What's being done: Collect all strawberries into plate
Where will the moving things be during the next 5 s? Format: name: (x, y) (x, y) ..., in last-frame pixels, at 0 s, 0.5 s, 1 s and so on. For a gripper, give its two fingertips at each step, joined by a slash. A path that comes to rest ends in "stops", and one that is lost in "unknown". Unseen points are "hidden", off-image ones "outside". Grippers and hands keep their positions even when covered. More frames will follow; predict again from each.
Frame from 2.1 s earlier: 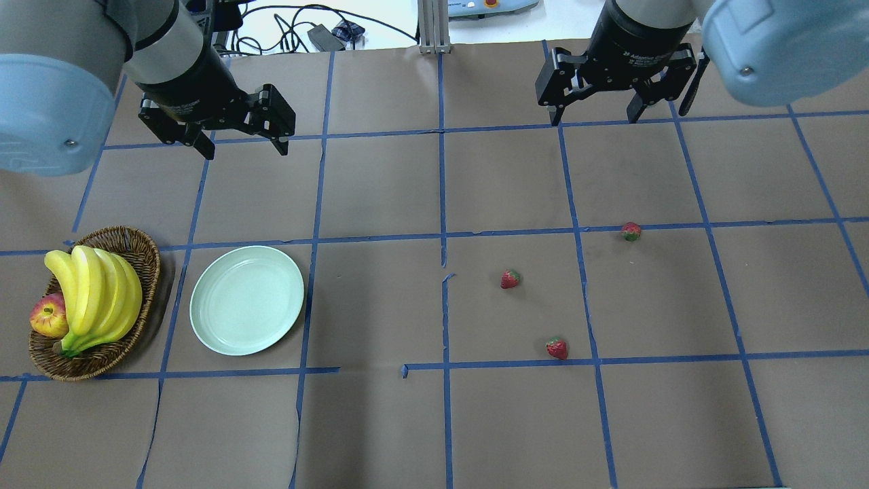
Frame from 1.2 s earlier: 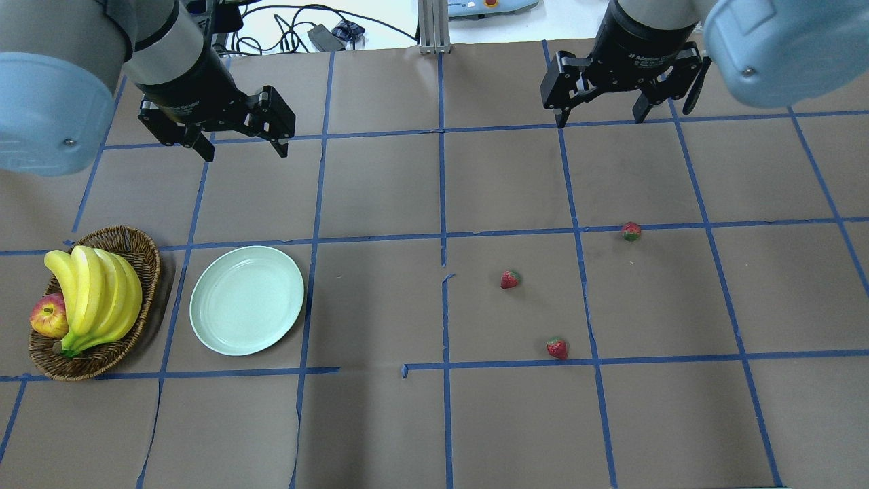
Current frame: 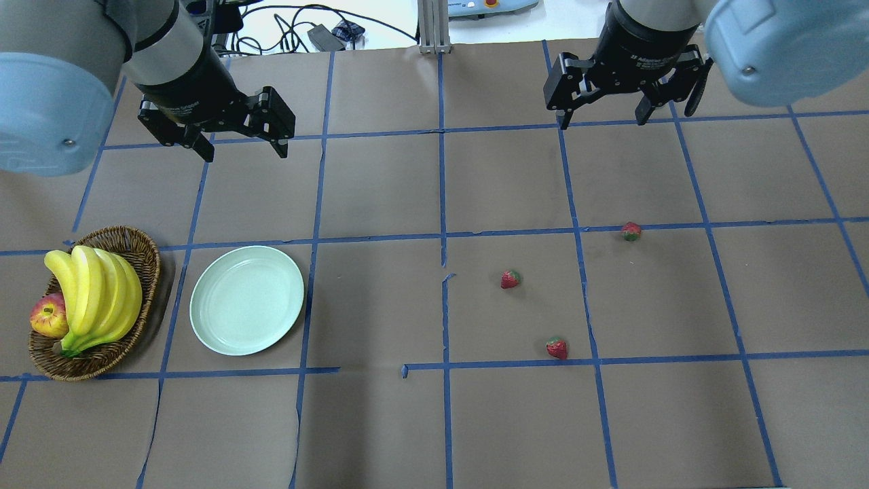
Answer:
red strawberry: (631, 231) (631, 231) (631, 231) (631, 231) (632, 231) (634, 231) (573, 203) (456, 239) (404, 296) (402, 332) (384, 334)
robot's right gripper: (565, 124)/(636, 120) (599, 148)/(662, 143) (608, 199)/(658, 191) (605, 220)/(650, 212) (610, 232)/(648, 228) (624, 233)/(640, 231) (562, 201)/(579, 200) (435, 243)/(453, 246) (394, 291)/(414, 293) (412, 264)/(459, 267) (487, 260)/(535, 257)

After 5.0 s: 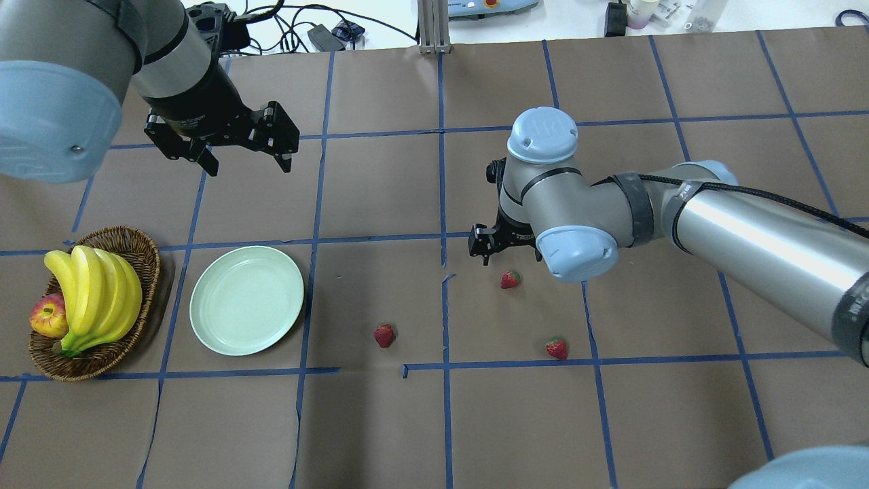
red strawberry: (511, 278) (508, 278) (500, 271) (438, 259) (411, 269) stops
red strawberry: (557, 348) (557, 348) (557, 348) (557, 348) (557, 348) (557, 348) (557, 348) (557, 348) (556, 346) (555, 343) (504, 282)
robot's right gripper: (486, 259)/(535, 256) (498, 279)/(535, 277) (493, 274)/(510, 275) (420, 261)/(436, 264) (400, 266)/(428, 271) (462, 279)/(514, 278) (520, 344)/(572, 335) (530, 359)/(579, 349) (531, 361)/(577, 351) (543, 353)/(562, 349) (500, 286)/(517, 286)

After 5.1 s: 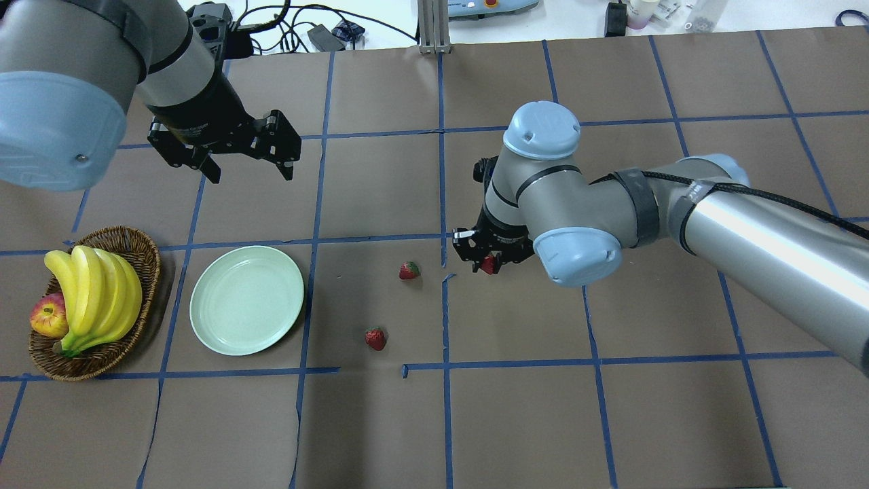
red strawberry: (489, 264) (404, 266) (378, 270) (370, 260) (366, 248) (365, 246) (365, 246) (365, 246) (365, 246) (364, 246) (350, 245)
robot's left gripper: (221, 178)/(288, 174) (221, 179)/(288, 175) (221, 179)/(288, 175) (220, 178)/(287, 174) (220, 177)/(287, 173) (220, 179)/(288, 175) (237, 195)/(301, 189) (302, 252)/(354, 246) (327, 251)/(371, 245) (343, 252)/(376, 247) (352, 244)/(369, 242)
robot's right gripper: (477, 270)/(494, 271) (390, 270)/(407, 273) (368, 279)/(392, 284) (385, 258)/(437, 265) (520, 229)/(581, 224) (590, 203)/(660, 193) (600, 179)/(674, 168) stops

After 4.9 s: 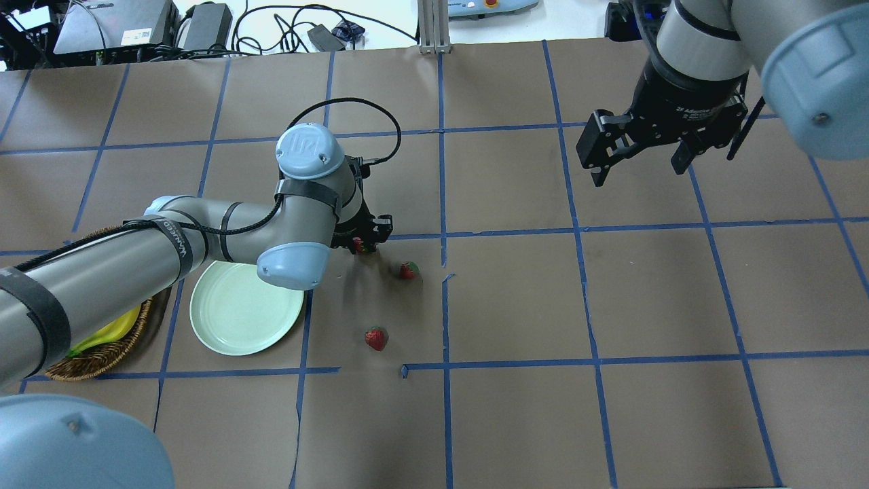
red strawberry: (376, 338) (376, 338) (376, 338) (376, 338) (376, 338) (376, 338) (375, 335) (367, 320) (307, 301) (284, 301) (284, 310)
red strawberry: (360, 244) (328, 247) (274, 287) (263, 302) hidden hidden hidden hidden (261, 299) stops
robot's left gripper: (354, 249)/(372, 247) (322, 250)/(341, 250) (261, 298)/(281, 301) (254, 296)/(288, 299) (326, 301)/(364, 297) (359, 327)/(395, 323) (362, 337)/(393, 334) (364, 327)/(382, 326) (296, 290)/(314, 290) (267, 303)/(295, 303) (298, 276)/(348, 269)

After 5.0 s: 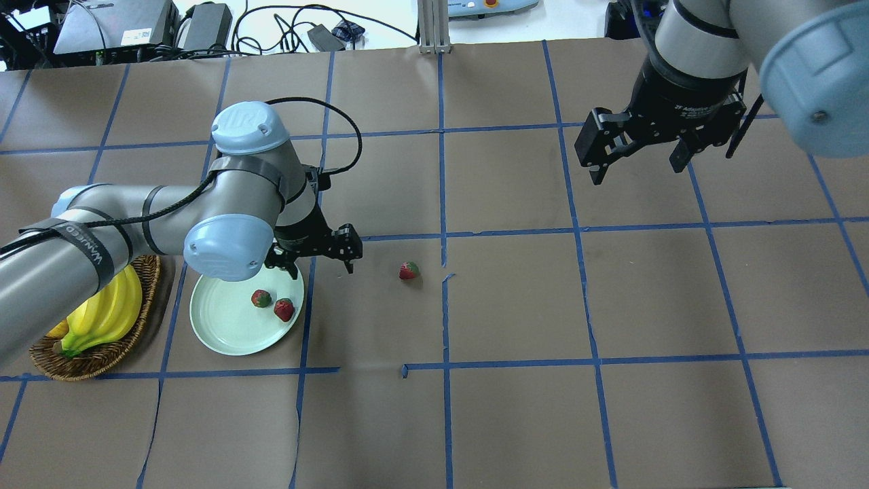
red strawberry: (409, 270) (409, 270) (408, 270) (397, 256) (313, 266) (240, 295) (246, 326) (245, 330) (246, 335) stops
robot's left gripper: (296, 277)/(346, 271) (375, 266)/(420, 251) (389, 280)/(427, 269) (392, 265)/(410, 262) (299, 268)/(318, 269) (225, 299)/(244, 301) (207, 280)/(253, 281) (233, 195)/(296, 194) (217, 153)/(289, 151) (209, 155)/(284, 153) (214, 174)/(287, 172)
robot's right gripper: (597, 178)/(671, 168) (597, 179)/(670, 168) (597, 178)/(671, 167) (597, 177)/(671, 167) (597, 177)/(670, 166) (597, 177)/(670, 166) (597, 177)/(670, 166) (594, 178)/(668, 170) (592, 168)/(668, 166) (579, 142)/(655, 138) (598, 136)/(672, 120)

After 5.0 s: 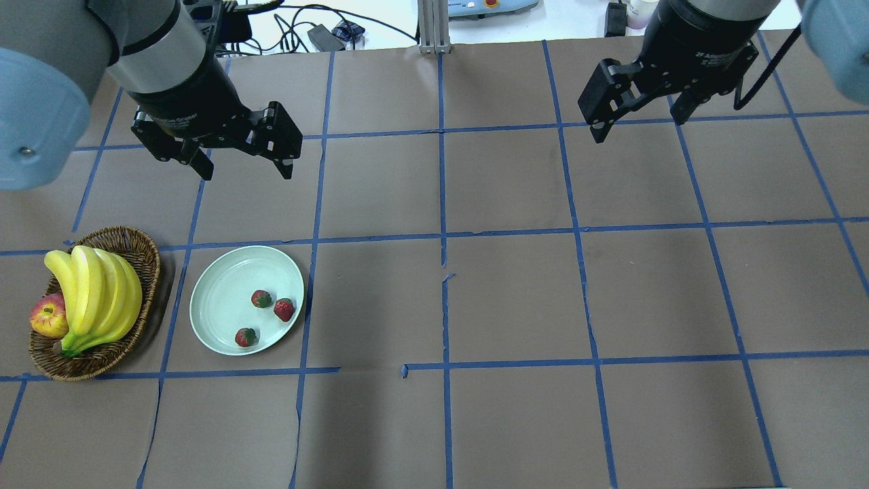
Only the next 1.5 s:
robot's right gripper: (597, 135)/(671, 120) (623, 148)/(698, 129) (605, 143)/(680, 130) (591, 145)/(666, 139)

